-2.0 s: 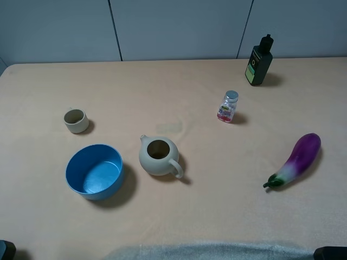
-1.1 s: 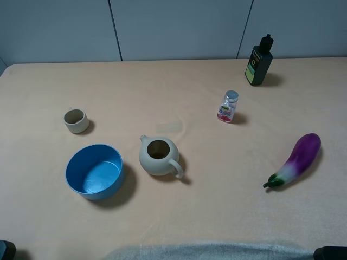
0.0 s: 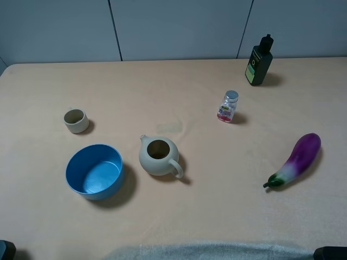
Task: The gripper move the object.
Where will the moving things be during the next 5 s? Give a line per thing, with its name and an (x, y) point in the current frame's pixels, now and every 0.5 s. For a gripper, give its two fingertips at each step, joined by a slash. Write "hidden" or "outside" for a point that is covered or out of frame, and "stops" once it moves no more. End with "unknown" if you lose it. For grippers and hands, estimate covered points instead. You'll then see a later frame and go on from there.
purple toy eggplant: (297, 161) (297, 161) (297, 161) (297, 161) (297, 161) (297, 161) (297, 161) (297, 161) (297, 161) (301, 160) (313, 153)
black robot gripper: outside (319, 119)/(346, 142) (307, 131)/(346, 152) (295, 135)/(343, 153) (287, 140)/(338, 156) (282, 146)/(330, 161) (278, 152)/(323, 166) (280, 157)/(314, 166) (285, 158)/(309, 165) (288, 156)/(314, 163) (297, 150)/(326, 158)

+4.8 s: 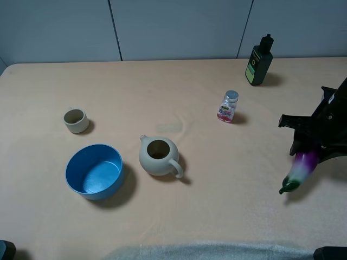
purple toy eggplant: (306, 158) (320, 147) (325, 131) (301, 99) (277, 67) (248, 40) (209, 34) (174, 37) (149, 48) (129, 62) (112, 73)
black robot gripper: (292, 154)/(318, 162) (303, 146)/(333, 153) (305, 133)/(339, 138) (281, 102)/(314, 104) (256, 72)/(290, 71) (228, 46)/(261, 42) (191, 41)/(221, 38) (158, 44)/(185, 42) (135, 55)/(159, 49) (117, 67)/(137, 59) (103, 80)/(119, 69)

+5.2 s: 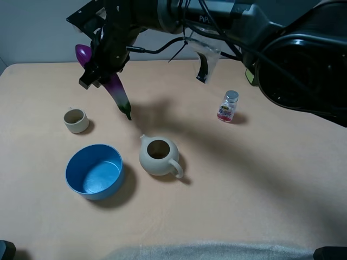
purple toy eggplant: (105, 80) (105, 88) (105, 96) (105, 100) (105, 102) (104, 104) (102, 109) stops
black robot gripper: (97, 86)/(113, 75) (98, 94)/(113, 84) (97, 102)/(113, 91) (97, 105)/(113, 94) (97, 106)/(113, 96) (96, 107)/(115, 95) (94, 109)/(119, 92) (96, 107)/(121, 89) (99, 101)/(123, 83) (101, 91)/(123, 74) (111, 73)/(136, 56)

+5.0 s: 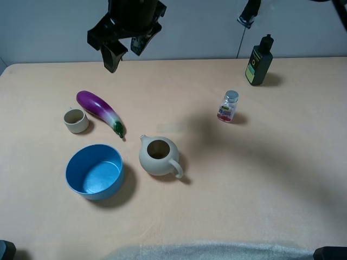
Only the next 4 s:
black robot gripper: (112, 71)/(138, 54) (124, 21)/(160, 6) (183, 5)/(225, 0) (247, 4)/(293, 0) outside outside outside outside outside

